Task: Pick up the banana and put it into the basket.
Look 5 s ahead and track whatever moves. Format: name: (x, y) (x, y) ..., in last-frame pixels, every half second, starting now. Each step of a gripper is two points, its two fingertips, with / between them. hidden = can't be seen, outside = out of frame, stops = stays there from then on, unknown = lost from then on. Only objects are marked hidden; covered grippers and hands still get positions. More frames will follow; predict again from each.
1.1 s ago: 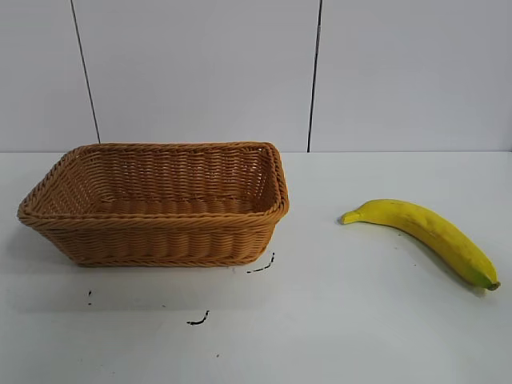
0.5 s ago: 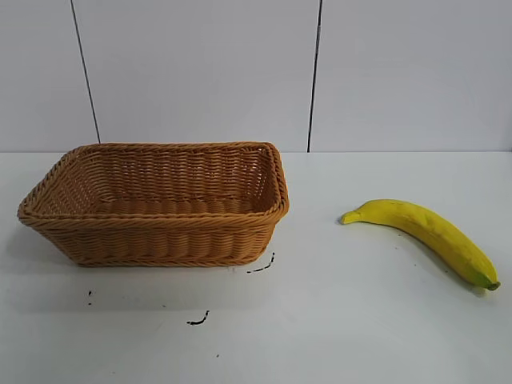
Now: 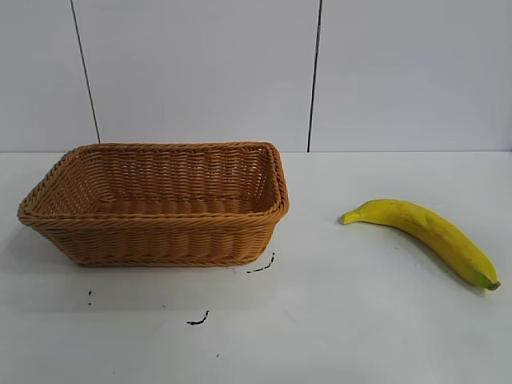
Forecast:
yellow banana: (430, 234) (430, 234) (430, 234) (430, 234) (430, 234) (429, 223) (423, 172) (417, 121) (395, 69) (261, 59) (179, 107)
black robot gripper: outside outside (446, 179)/(506, 161) (421, 218)/(477, 200) (388, 233)/(443, 218) (395, 231)/(447, 215) (398, 180)/(443, 164) (400, 130)/(438, 114) (385, 80)/(417, 63) (259, 73)/(284, 52) (178, 120)/(199, 100)

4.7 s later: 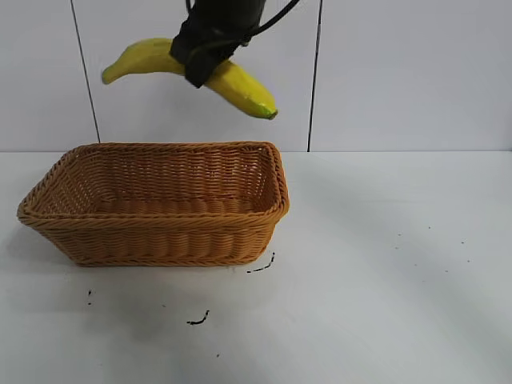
yellow banana: (194, 71) (168, 133) (163, 161) (165, 189) (174, 201) stops
black robot gripper: (195, 86)/(216, 64) (166, 145)/(186, 127) (159, 169)/(182, 151) (151, 188)/(179, 168) (140, 148)/(193, 122) (202, 117)/(265, 102) (341, 95)/(406, 90) (393, 106)/(464, 104) outside outside outside

